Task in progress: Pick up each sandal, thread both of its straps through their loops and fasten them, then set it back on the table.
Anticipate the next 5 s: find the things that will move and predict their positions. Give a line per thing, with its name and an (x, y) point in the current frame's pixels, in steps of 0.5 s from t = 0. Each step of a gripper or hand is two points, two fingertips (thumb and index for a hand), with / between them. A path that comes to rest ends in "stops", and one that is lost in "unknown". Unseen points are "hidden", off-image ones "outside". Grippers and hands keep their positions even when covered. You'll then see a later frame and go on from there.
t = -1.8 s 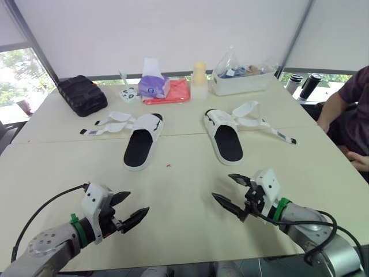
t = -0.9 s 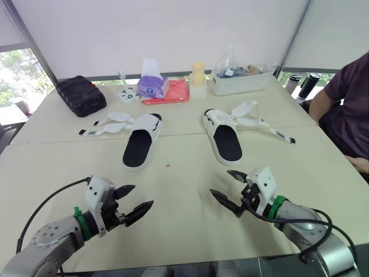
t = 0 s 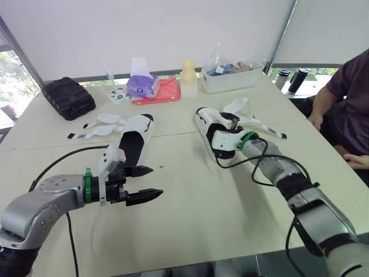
white sandal with black insole: (217, 134) (213, 133) (210, 132) (208, 163) (205, 187) (200, 185) (200, 186) (201, 186) stops
left gripper: (153, 170)/(163, 191) (133, 159)/(149, 177) (130, 154)/(145, 171) (133, 157)/(147, 175) (135, 159)/(149, 178) (139, 161)/(152, 180) (146, 164)/(158, 185) (156, 181)/(159, 186) (162, 194)/(162, 197) (164, 196)/(164, 199) (165, 195)/(165, 198)
right gripper: (220, 113)/(206, 128) (211, 114)/(204, 125) (208, 116)/(206, 122) (203, 150)/(204, 154) (197, 177)/(200, 180) (195, 172)/(198, 178) (204, 159)/(208, 174) (234, 137)/(234, 160) (227, 131)/(222, 154) (217, 125)/(210, 146) (213, 121)/(210, 131)
hand on the left: (320, 125)/(317, 130) (323, 128)/(331, 132) (336, 122)/(334, 128) (338, 120)/(339, 125) (336, 118)/(340, 123) (317, 119)/(323, 125) (298, 114)/(295, 117) outside outside outside outside
hand on the right: (344, 156)/(347, 163) (350, 154)/(347, 166) (358, 151)/(351, 168) (359, 151)/(349, 164) (358, 150)/(346, 161) (349, 150)/(340, 159) (340, 146)/(338, 153) (321, 141)/(323, 148) (323, 143)/(324, 149) (324, 145)/(327, 151) (328, 146)/(331, 153)

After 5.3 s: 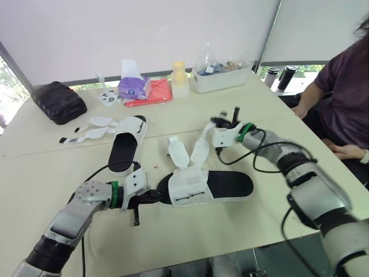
white sandal with black insole: (204, 185) (204, 184) (204, 184) (205, 186) (209, 187) stops
left gripper: (165, 195)/(165, 198) (166, 193)/(166, 196) (167, 193)/(167, 196) (168, 193)/(168, 196) (170, 193)/(170, 196) (173, 194)/(173, 196) (174, 194)/(174, 197) stops
right gripper: (210, 119)/(211, 121) (189, 123)/(190, 125) (201, 137)/(202, 141) (215, 148)/(208, 155) (222, 168)/(218, 184) (211, 198)/(205, 211) (193, 209)/(188, 215) (190, 202)/(188, 204) (199, 186)/(197, 189) (205, 174)/(204, 177) (203, 174)/(201, 176)
hand on the left: (298, 117)/(294, 119) (304, 118)/(302, 124) (315, 121)/(316, 127) (325, 125)/(332, 129) (334, 129)/(339, 133) (335, 129)/(337, 134) (322, 127)/(326, 132) outside outside outside outside
hand on the right: (331, 147)/(333, 154) (340, 147)/(341, 152) (342, 144)/(344, 150) (356, 152)/(353, 158) (364, 158)/(357, 170) (360, 158)/(352, 169) (345, 155)/(345, 164) (338, 153)/(341, 160) (337, 152)/(340, 159) stops

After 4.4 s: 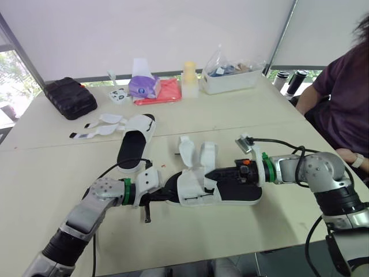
right gripper: (206, 174)/(205, 177) (203, 174)/(202, 176) (201, 174)/(199, 176) (200, 177)/(199, 179) (203, 185)/(201, 188) (212, 182)/(210, 188) (222, 186)/(219, 198) (217, 209)/(214, 220) (209, 203)/(206, 212) (208, 207)/(206, 212) (217, 235)/(216, 238)
hand on the right: (336, 151)/(338, 157) (335, 150)/(338, 157) (334, 150)/(338, 156) (334, 149)/(338, 156) (334, 149)/(337, 156) (337, 151)/(340, 157) (336, 151)/(339, 157) (334, 150)/(338, 156) (332, 147)/(337, 154) (332, 147)/(337, 153) (330, 144)/(336, 152)

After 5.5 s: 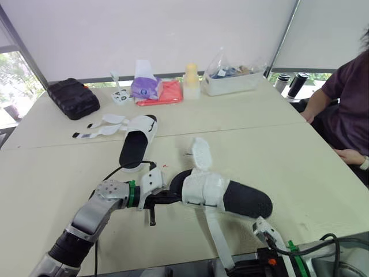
white sandal with black insole: (220, 193) (221, 197) (220, 196) (221, 196) (223, 193) (228, 194) (229, 193) stops
left gripper: (181, 197)/(181, 199) (182, 196)/(182, 199) (191, 215)/(191, 218) (182, 179)/(182, 182) (197, 203)/(197, 206) (201, 203)/(201, 206) (204, 201)/(203, 204) stops
right gripper: (228, 269)/(227, 273) (229, 252)/(228, 254) (239, 252)/(238, 254) (239, 251)/(238, 254) (243, 230)/(242, 233) (249, 258)/(247, 262) (239, 238)/(238, 242) (221, 193)/(220, 196) (225, 167)/(222, 170) (236, 154)/(237, 156) (223, 154)/(222, 156)
hand on the left: (309, 121)/(307, 124) (309, 121)/(307, 124) (308, 120)/(306, 123) (313, 121)/(310, 125) (314, 122)/(312, 125) (315, 123)/(312, 126) stops
hand on the right: (334, 150)/(338, 156) (334, 151)/(339, 157) (334, 149)/(338, 156) (340, 154)/(344, 160) (341, 155)/(345, 161) (341, 155)/(346, 161) (341, 155)/(346, 162) (342, 156)/(346, 162) stops

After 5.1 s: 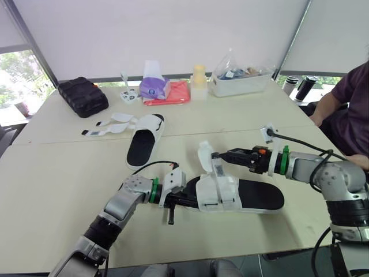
right gripper: (220, 154)/(219, 156) (213, 154)/(212, 158) (218, 149)/(217, 152) (222, 159)/(221, 161) (218, 156)/(217, 158) (214, 153)/(213, 154) (207, 148)/(206, 149) (193, 135)/(193, 138) (194, 123)/(198, 130) (199, 125)/(199, 127) (208, 134)/(207, 137)
hand on the right: (345, 156)/(349, 163) (345, 156)/(349, 163) (345, 156)/(349, 163) (343, 154)/(348, 161) (344, 155)/(349, 162) (346, 156)/(350, 163) (347, 158)/(351, 165) (350, 161)/(354, 167) stops

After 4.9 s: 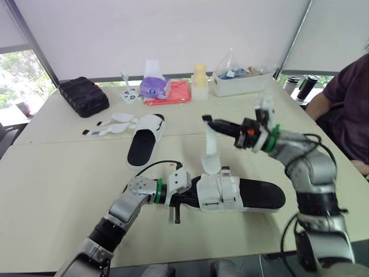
white sandal with black insole: (233, 193) (233, 193) (234, 193) (238, 195) (240, 196) (240, 197) (243, 197) (250, 198) (251, 200) (249, 198) (247, 196)
left gripper: (208, 199)/(208, 202) (208, 199)/(208, 201) (209, 199)/(209, 201) (212, 200)/(211, 203) (213, 201)/(213, 204) (214, 201)/(214, 204) (216, 201)/(216, 203) (223, 202)/(223, 205) (229, 210)/(229, 213) (227, 208)/(227, 211) (226, 205)/(226, 208)
right gripper: (209, 121)/(208, 123) (206, 186)/(206, 191) (220, 225)/(227, 259) (214, 202)/(215, 213) (218, 172)/(211, 176) (228, 138)/(213, 144) (237, 115)/(216, 123) (247, 126)/(224, 134) (260, 109)/(236, 117) (262, 151)/(251, 156) (253, 206)/(251, 211)
hand on the right: (351, 161)/(355, 168) (348, 159)/(352, 166) (348, 159)/(353, 166) (352, 162)/(357, 169) (355, 163)/(360, 170) (359, 164)/(362, 171) (362, 164)/(364, 171) outside outside outside (362, 164)/(366, 170)

